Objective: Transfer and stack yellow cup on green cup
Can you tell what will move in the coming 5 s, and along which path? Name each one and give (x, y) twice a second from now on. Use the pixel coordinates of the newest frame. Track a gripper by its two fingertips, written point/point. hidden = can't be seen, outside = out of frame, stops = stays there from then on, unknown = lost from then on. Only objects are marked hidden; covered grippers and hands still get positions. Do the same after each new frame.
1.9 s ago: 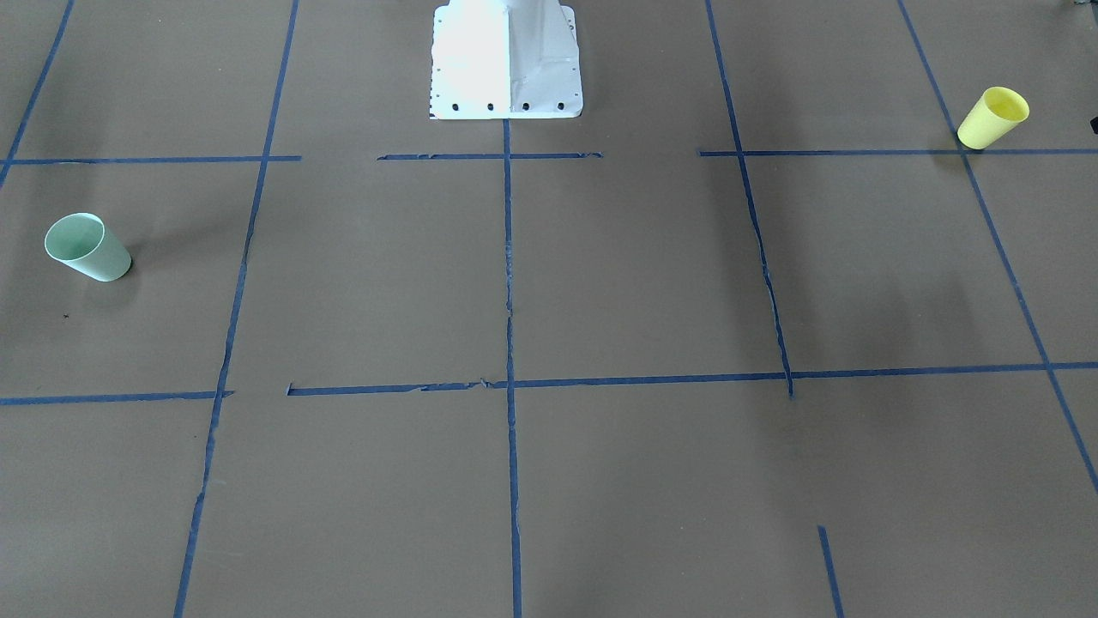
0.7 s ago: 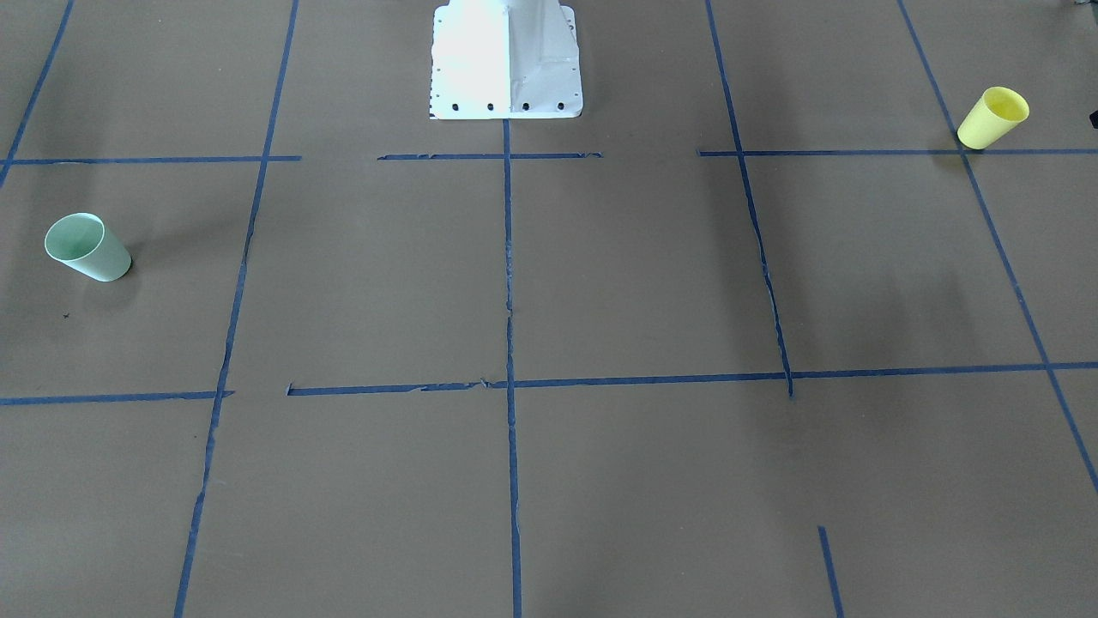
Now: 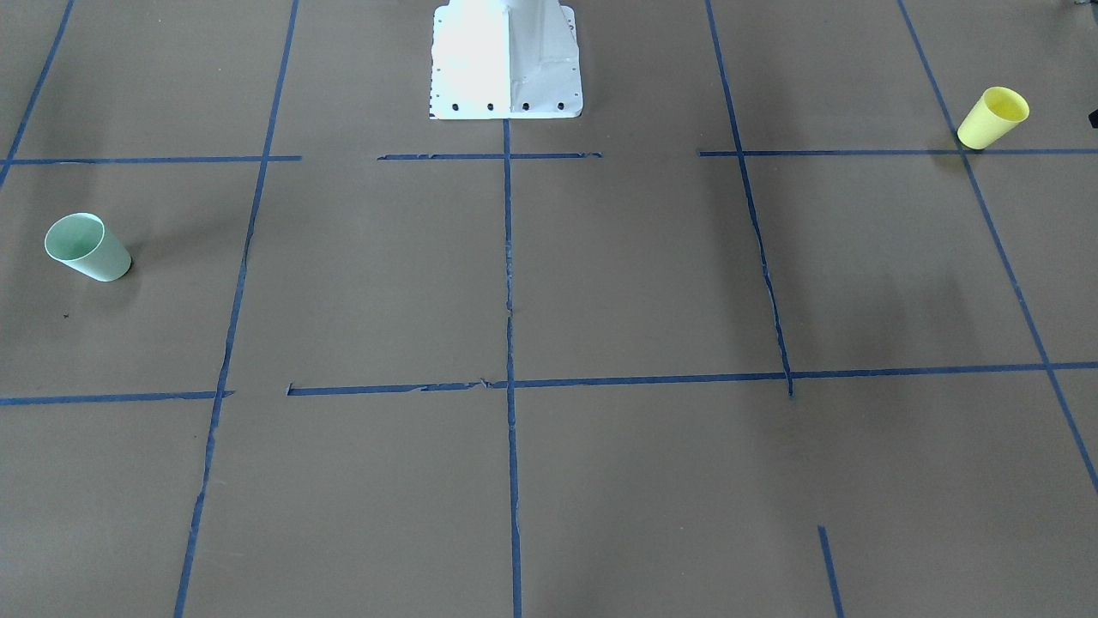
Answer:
robot's left gripper: outside/(1092, 123) outside/(1079, 127) (1090, 136)/(1049, 155) (1055, 149)/(1012, 177) (1041, 159)/(1000, 197) (1019, 164)/(990, 210) (1001, 147)/(985, 198) (992, 116)/(994, 167) (981, 88)/(1000, 136) (961, 99)/(984, 144) (964, 101)/(988, 145)

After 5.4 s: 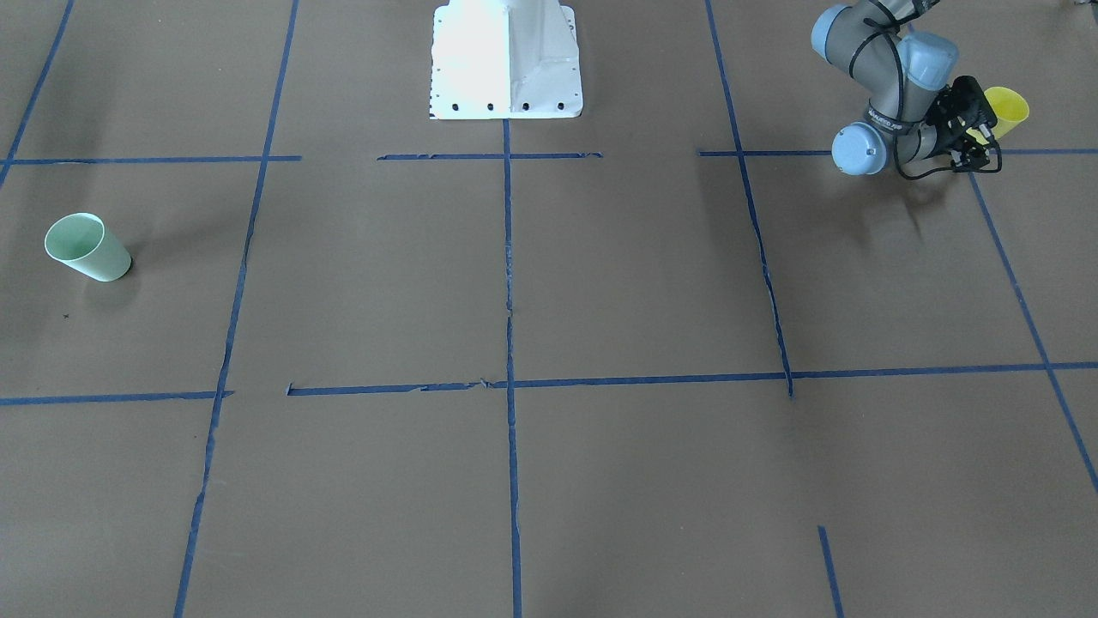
yellow cup: (992, 117) (992, 117) (992, 117) (992, 117) (995, 117) (1003, 127) (1020, 169) (1038, 211) (1031, 254) (931, 305) (829, 340)
robot's left gripper: (966, 99)/(990, 143) (967, 100)/(992, 142) (973, 98)/(999, 139) (976, 99)/(1004, 139) (982, 100)/(1009, 136) (998, 93)/(1021, 122) (1043, 93)/(1061, 125) (1087, 162)/(1092, 199) (1048, 249)/(1035, 285) (967, 311)/(936, 343) (843, 356)/(795, 370)

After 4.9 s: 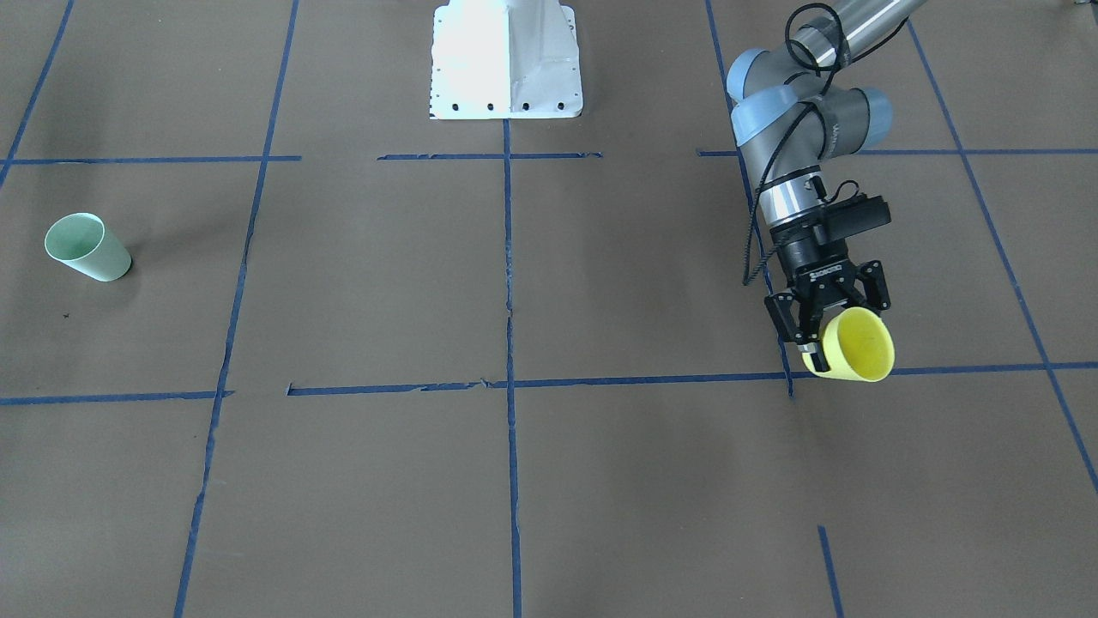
yellow cup: (849, 347) (736, 311) (623, 275) (510, 239) (503, 232) (501, 227) stops
robot's left gripper: (877, 351)/(832, 369) (682, 342)/(630, 338) (566, 302)/(522, 276) (514, 274)/(482, 238) (514, 267)/(485, 230) (508, 258)/(480, 221) stops
robot's right gripper: outside outside (56, 218)/outside (250, 231)/(179, 265) (370, 215)/(298, 242) (461, 218)/(390, 239) (497, 237)/(427, 254) (504, 232)/(437, 253) (506, 227)/(441, 250) (503, 227)/(452, 246) (492, 234)/(466, 244)

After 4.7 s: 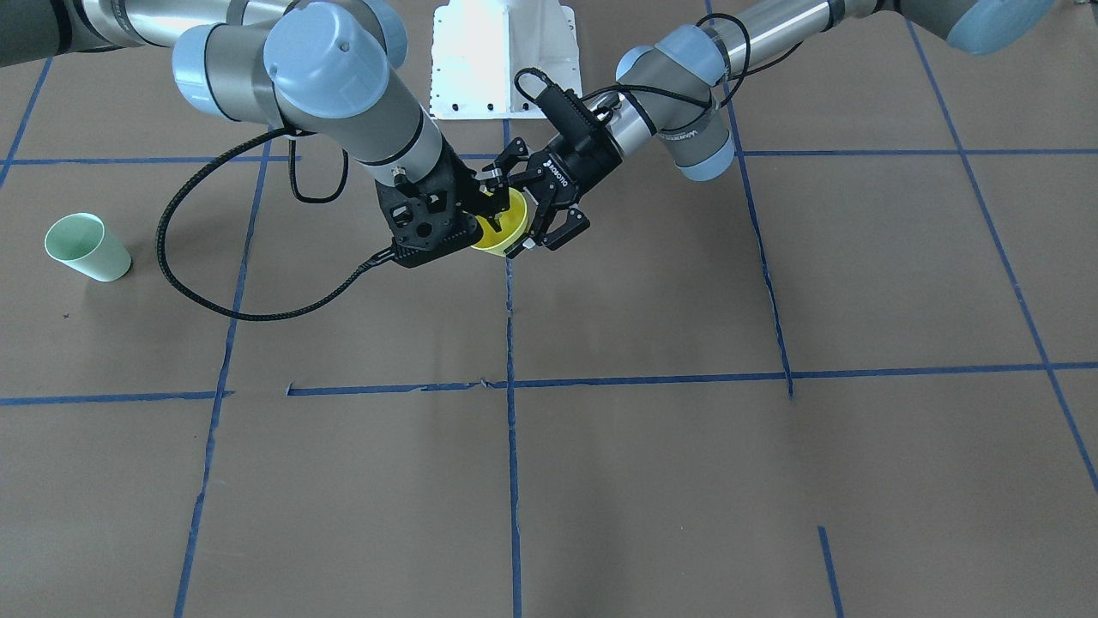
yellow cup: (498, 221) (499, 223) (441, 233) (351, 249) (261, 265) (165, 257) (65, 232) (51, 227) (46, 224) stops
robot's left gripper: (505, 254)/(477, 216) (510, 255)/(477, 212) (515, 257)/(477, 206) (516, 257)/(478, 206) (524, 264)/(483, 215) (531, 268)/(488, 222) (531, 265)/(488, 220) (541, 265)/(499, 222) (541, 265)/(500, 221) (540, 264)/(498, 220) (536, 257)/(494, 215)
robot's right gripper: (497, 231)/(461, 245) (483, 238)/(474, 242) (475, 241)/(473, 242) (416, 262)/(413, 262) (268, 273)/(267, 273) (123, 251)/(121, 251) (46, 226)/(44, 226) (38, 218)/(37, 218) (34, 217)/(33, 216) stops

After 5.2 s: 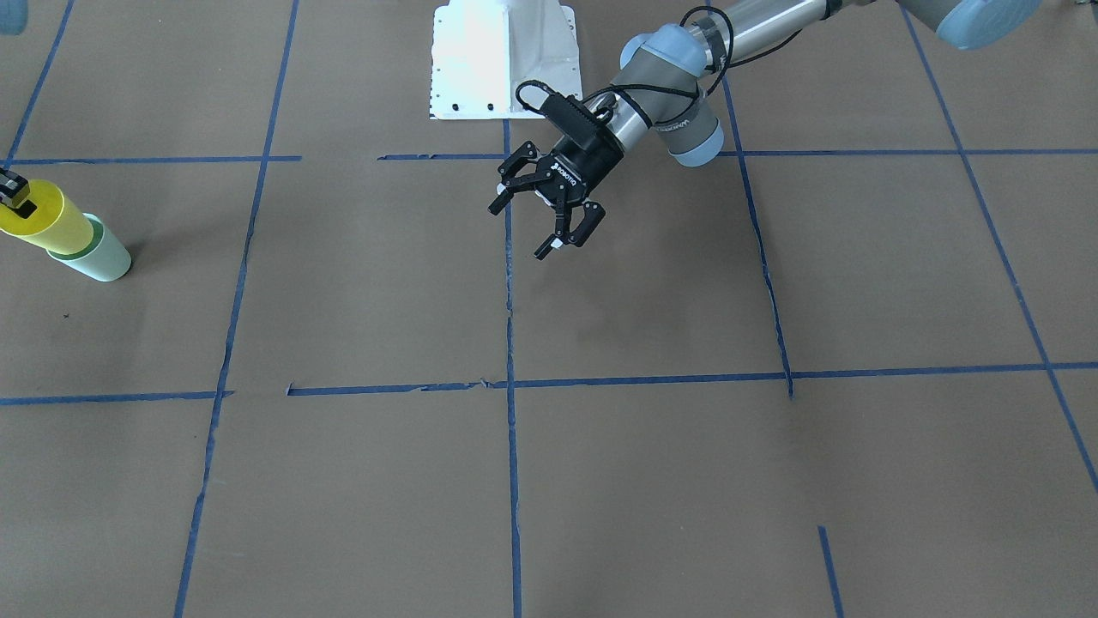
yellow cup: (43, 218) (51, 216) (64, 226) (77, 236) stops
robot's left gripper: (535, 256)/(493, 214) (534, 254)/(492, 212) (534, 254)/(492, 212) (578, 299)/(531, 262) (679, 385)/(621, 354) (806, 419)/(736, 401) (998, 406)/(918, 399) outside outside outside outside
robot's right gripper: (33, 212)/(32, 211) (39, 211)/(37, 210) (52, 217)/(20, 202) (66, 213)/(11, 192) (42, 217)/outside outside outside outside outside outside outside

